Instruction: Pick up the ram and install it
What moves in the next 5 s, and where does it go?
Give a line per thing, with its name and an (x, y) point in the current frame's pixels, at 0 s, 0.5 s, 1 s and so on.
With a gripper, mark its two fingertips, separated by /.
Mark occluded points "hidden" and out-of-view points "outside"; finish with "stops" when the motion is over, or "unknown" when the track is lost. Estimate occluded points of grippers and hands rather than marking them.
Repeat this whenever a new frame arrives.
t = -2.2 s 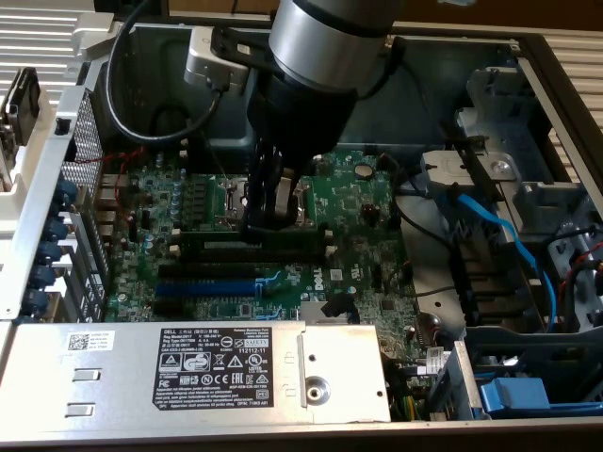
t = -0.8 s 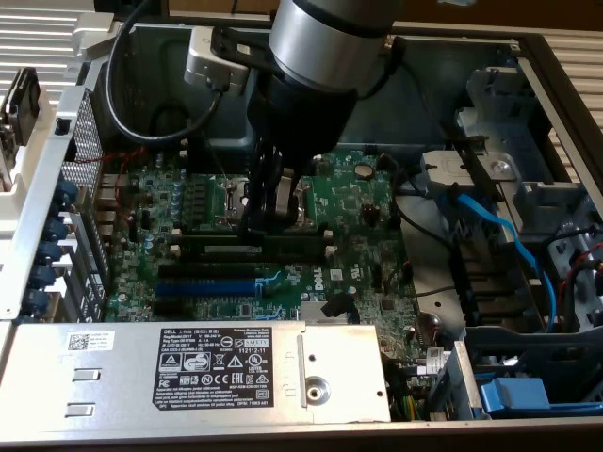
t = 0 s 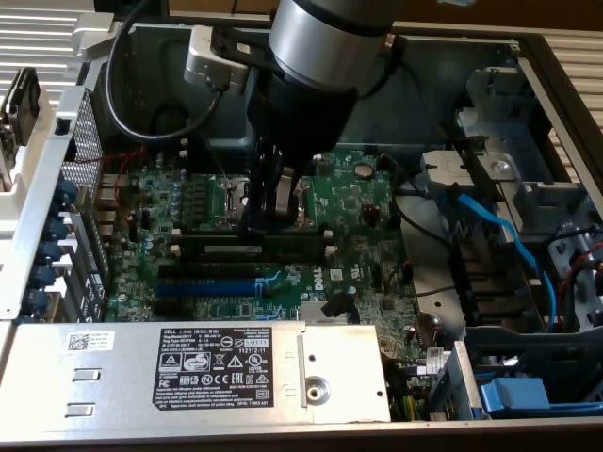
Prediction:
gripper: (248, 232)/(248, 242) (248, 228)/(248, 237) (248, 223)/(248, 232) (249, 219)/(249, 228) (261, 220)/(261, 229) (268, 219)/(268, 228) stops

